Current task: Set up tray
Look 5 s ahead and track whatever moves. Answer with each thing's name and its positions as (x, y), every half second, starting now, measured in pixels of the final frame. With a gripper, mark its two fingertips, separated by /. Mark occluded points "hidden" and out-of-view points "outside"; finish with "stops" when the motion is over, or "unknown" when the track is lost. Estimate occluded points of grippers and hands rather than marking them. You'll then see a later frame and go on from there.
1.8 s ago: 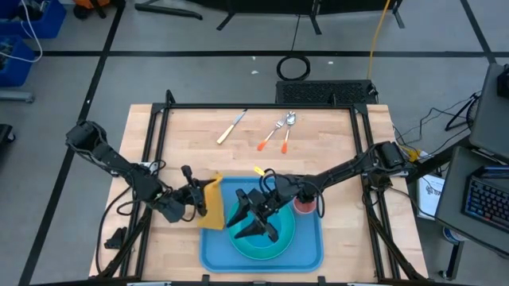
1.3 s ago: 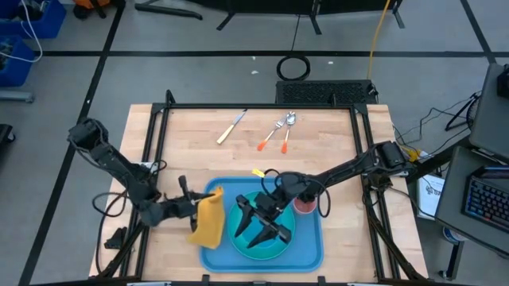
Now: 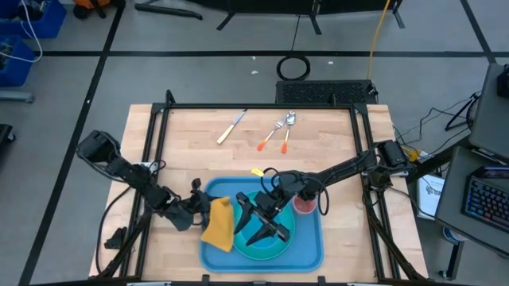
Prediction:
yellow cloth napkin: (220, 224) (220, 221) (218, 222) (216, 224) (215, 219) (213, 214) (214, 218) (213, 224) (212, 225) (215, 226) (217, 222)
robot's left gripper: (223, 199)/(223, 200) (221, 190)/(222, 191) (219, 204)/(220, 206) (210, 212)/(210, 214) (208, 202)/(208, 204) (208, 194)/(208, 196) (207, 195)/(207, 197) (214, 211)/(214, 213) (206, 203)/(207, 204) (213, 207)/(213, 208) (213, 199)/(213, 201)
robot's right gripper: (246, 244)/(235, 234) (244, 242)/(234, 232) (241, 236)/(232, 227) (241, 236)/(232, 226) (237, 226)/(231, 217) (236, 224)/(230, 215) (236, 190)/(233, 186) (240, 172)/(237, 170) (242, 169)/(238, 167) (249, 172)/(245, 171) (255, 173)/(251, 172)

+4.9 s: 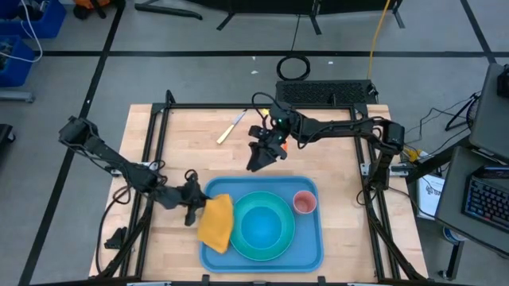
yellow cloth napkin: (216, 223) (218, 219) (218, 218) (219, 216) (219, 215) stops
robot's left gripper: (214, 201)/(214, 203) (217, 197)/(217, 199) (217, 196)/(217, 199) (218, 196)/(218, 198) (218, 194)/(218, 197) (219, 194)/(219, 196) (219, 194)/(219, 196) (219, 192)/(219, 194) (219, 192)/(219, 194) (216, 192)/(216, 194) (213, 196)/(213, 198)
robot's right gripper: (252, 171)/(248, 170) (258, 178)/(254, 177) (252, 186)/(250, 184) (244, 187)/(243, 184) (242, 190)/(242, 187) (239, 189)/(239, 187) (236, 190)/(235, 188) (236, 195)/(235, 193) (235, 194)/(235, 194) (235, 191)/(235, 191) (235, 190)/(235, 190)

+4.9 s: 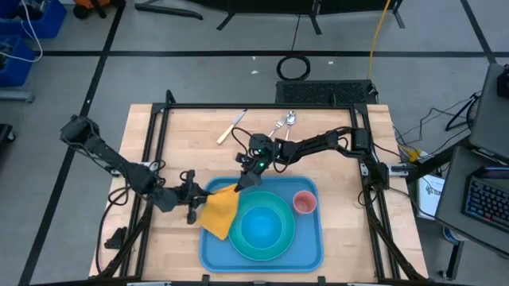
yellow cloth napkin: (220, 211) (220, 209) (219, 204) (220, 203) (220, 203) (223, 203) stops
robot's left gripper: (214, 196)/(214, 198) (209, 195)/(209, 197) (206, 198)/(206, 200) (206, 198)/(206, 200) (206, 198)/(206, 200) (206, 198)/(206, 200) (209, 201)/(209, 203) (217, 198)/(217, 199) (212, 213)/(212, 213) (217, 217)/(217, 217) (220, 219)/(220, 219)
robot's right gripper: (235, 190)/(235, 190) (236, 190)/(236, 190) (234, 183)/(234, 183) (233, 181)/(233, 181) (232, 180)/(233, 177) (232, 179)/(230, 173) (235, 195)/(233, 191) (237, 187)/(237, 187) (260, 173)/(260, 173) (268, 169)/(268, 169) (268, 170)/(268, 170)

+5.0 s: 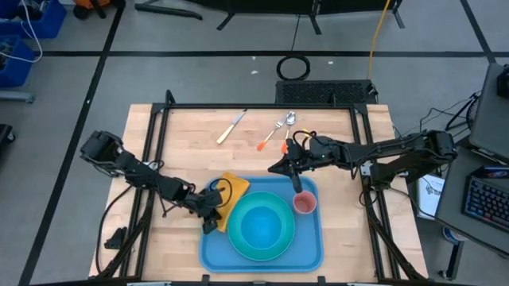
yellow cloth napkin: (227, 202) (232, 209) (230, 212) (229, 214) (229, 214) (229, 214) (229, 215) (229, 217) (231, 221) (233, 228) (231, 231)
blue tray: (261, 224) (268, 230) (269, 230) (269, 230) (269, 230) (269, 230) (269, 230) (269, 230) (271, 231) stops
green plate: (261, 226) (269, 232) (271, 233) (271, 233) (271, 233) (271, 233) (271, 233) (271, 233) (274, 234) (278, 236) (278, 236)
pink cup: (305, 202) (314, 209) (314, 210) (315, 210) stops
robot's left gripper: (220, 219)/(220, 219) (224, 226)/(224, 226) (223, 233)/(223, 233) (227, 237)/(227, 237) (220, 222)/(220, 222) (220, 228)/(220, 228) (216, 226)/(216, 226) (223, 235)/(223, 235) (226, 242)/(226, 242) (231, 247)/(231, 247) (232, 239)/(232, 239)

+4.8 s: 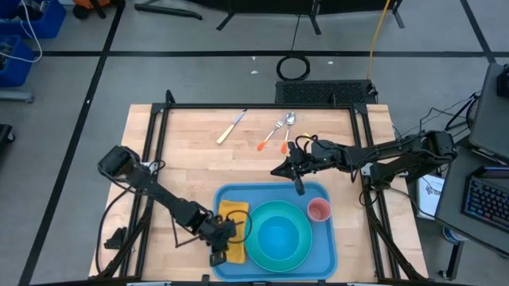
robot's left gripper: (228, 248)/(228, 248) (236, 232)/(236, 232) (240, 233)/(240, 233) (242, 236)/(242, 236) (239, 239)/(239, 239) (237, 228)/(237, 228) (238, 226)/(238, 226) (233, 222)/(233, 222) (230, 234)/(230, 234) (228, 235)/(228, 235) (231, 238)/(231, 238)

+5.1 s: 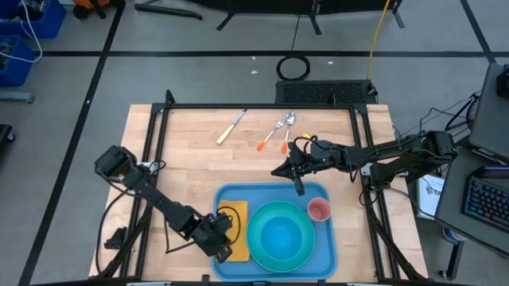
robot's left gripper: (230, 241)/(230, 241) (229, 246)/(229, 246) (233, 239)/(233, 239) (239, 228)/(239, 228) (247, 222)/(247, 222) (235, 213)/(235, 213) (234, 210)/(234, 210) (234, 207)/(234, 207) (237, 193)/(237, 194) (246, 162)/(247, 164) (244, 132)/(252, 138)
robot's right gripper: (271, 173)/(271, 173) (272, 173)/(272, 173) (272, 173)/(272, 173) (274, 176)/(274, 176) (292, 167)/(292, 167) (318, 167)/(318, 167) (323, 176)/(323, 176) stops

